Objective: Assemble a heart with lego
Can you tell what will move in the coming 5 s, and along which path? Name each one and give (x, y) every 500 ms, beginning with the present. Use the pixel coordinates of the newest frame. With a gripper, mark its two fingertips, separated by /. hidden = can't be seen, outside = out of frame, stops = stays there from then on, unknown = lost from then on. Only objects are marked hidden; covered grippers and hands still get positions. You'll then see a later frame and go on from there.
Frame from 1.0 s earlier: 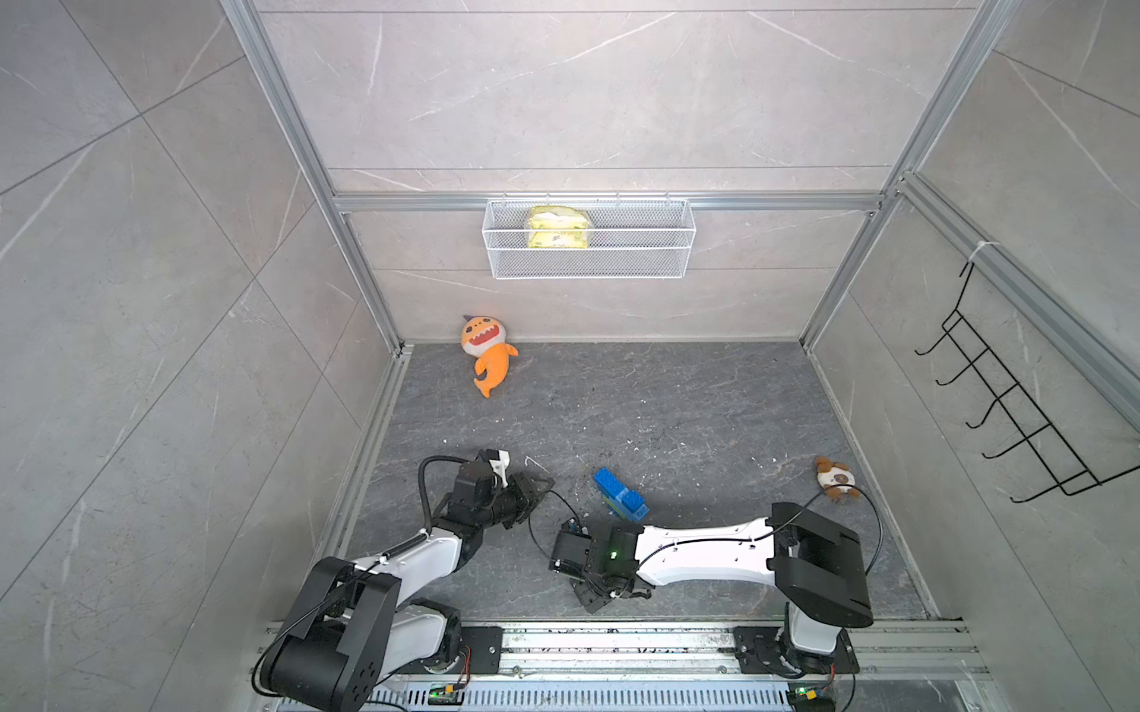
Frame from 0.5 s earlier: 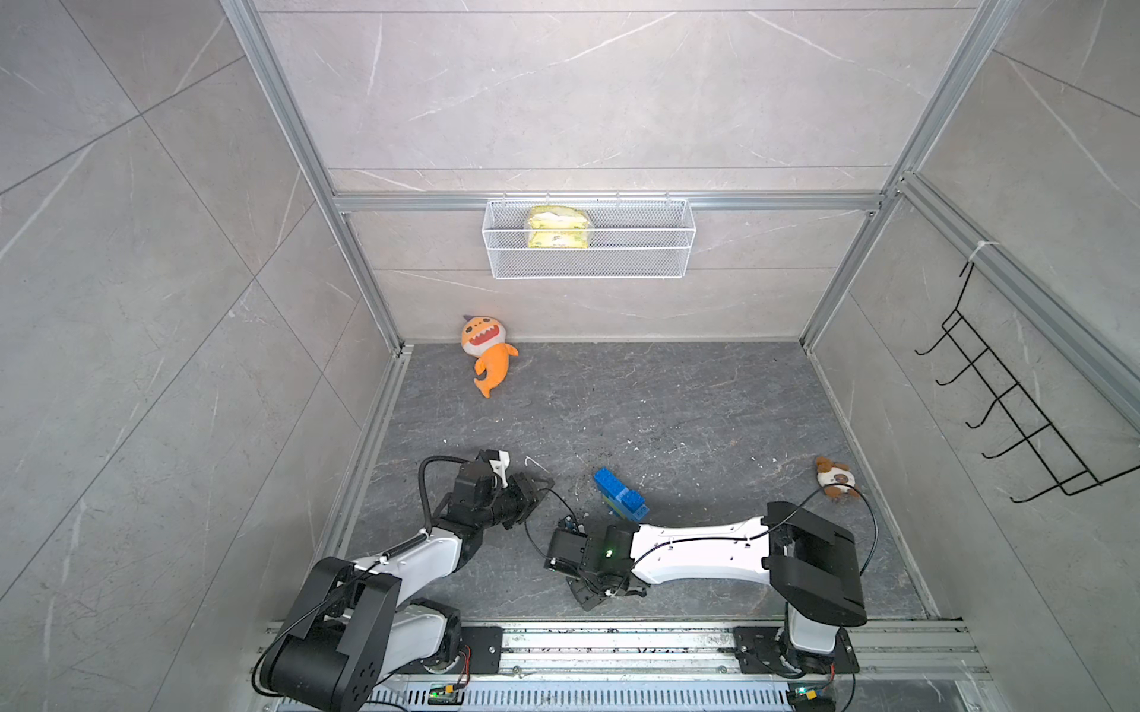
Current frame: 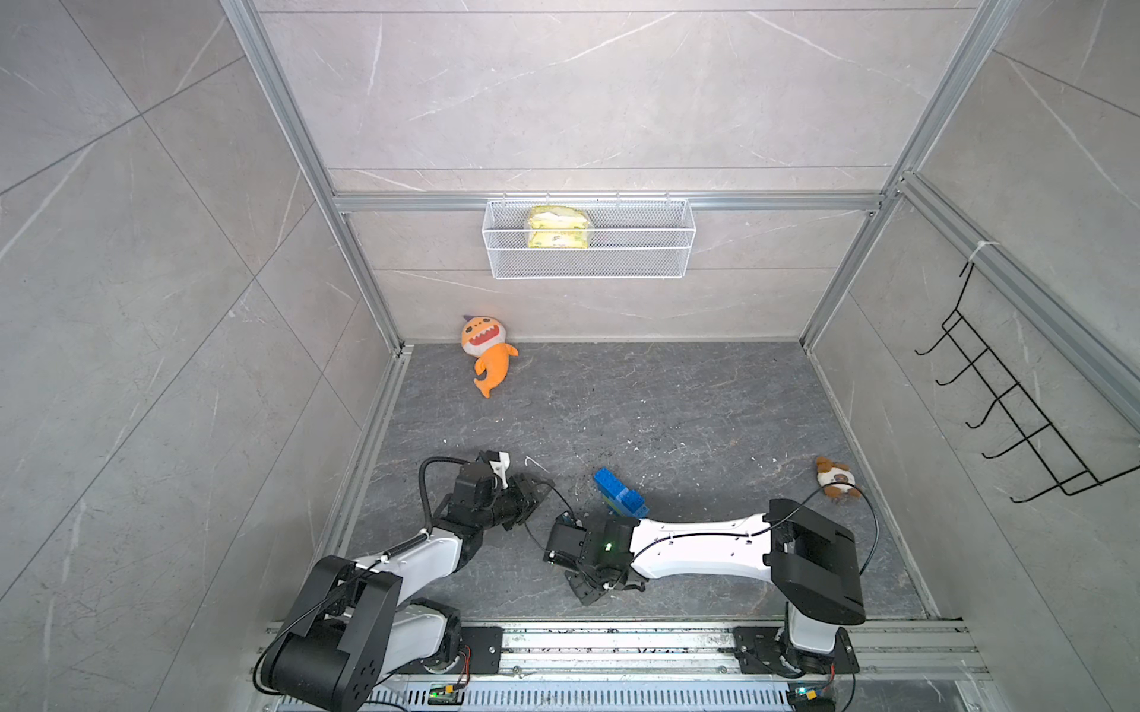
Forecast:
robot's left gripper: (543, 496)/(553, 484) (559, 475)/(567, 464) (589, 466)/(594, 457) (599, 474)/(604, 467) stops
robot's right gripper: (584, 583)/(596, 574) (599, 467)/(612, 461) (610, 469)/(622, 464) (613, 468)/(625, 464) (615, 474)/(627, 470) (615, 480)/(626, 475) (610, 482)/(620, 475) stops

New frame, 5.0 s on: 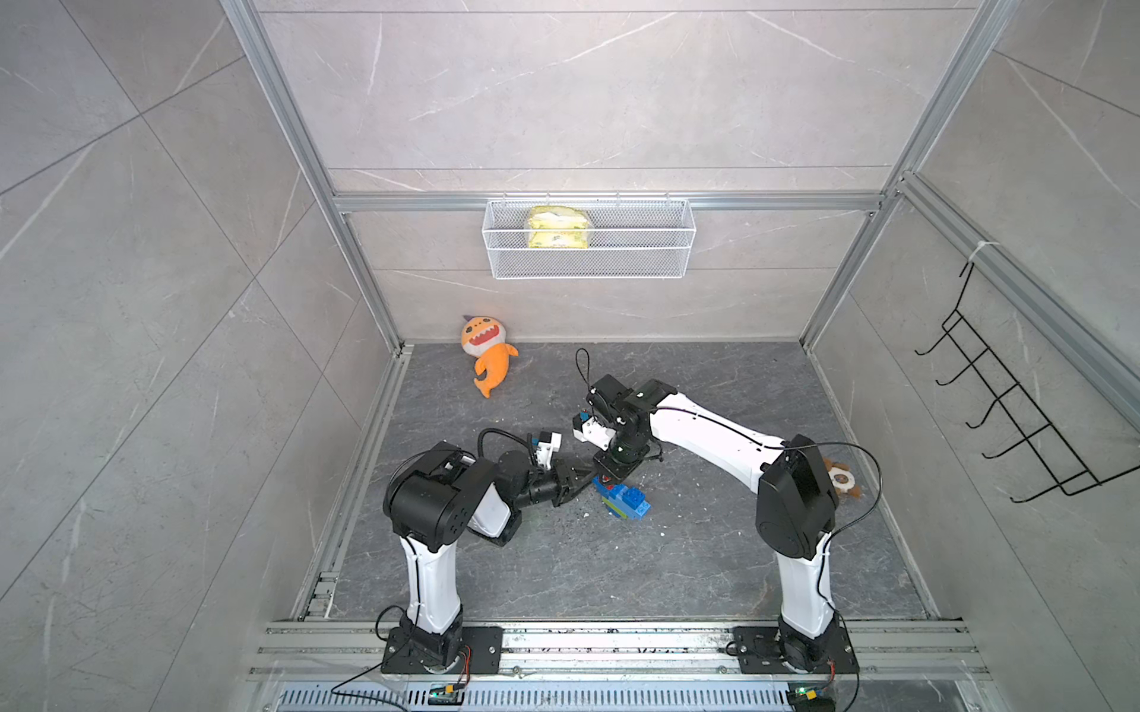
blue and green lego assembly: (622, 497) (620, 497) (610, 488) (606, 483) (603, 482) (573, 448) (549, 431) stops
small red lego brick: (606, 479) (606, 481) (597, 468) (592, 463) (591, 463) (557, 438) (529, 436) stops
robot's left gripper: (599, 475)/(601, 471) (595, 475)/(598, 469) (583, 471)/(587, 463) (572, 479)/(579, 463) (540, 484)/(548, 467) (511, 504)/(524, 487) (506, 502)/(519, 485) (463, 473)/(489, 453) (420, 484)/(454, 463) (417, 479)/(457, 466) (436, 461)/(479, 457)
robot's right gripper: (604, 485)/(613, 477) (604, 477)/(620, 465) (630, 449)/(649, 440) (636, 487)/(654, 479) (626, 503)/(634, 501) (589, 447)/(596, 445) (554, 409)/(561, 407) (577, 396)/(588, 392) (686, 450)/(714, 442) (719, 452)/(760, 449) (722, 437)/(766, 436)

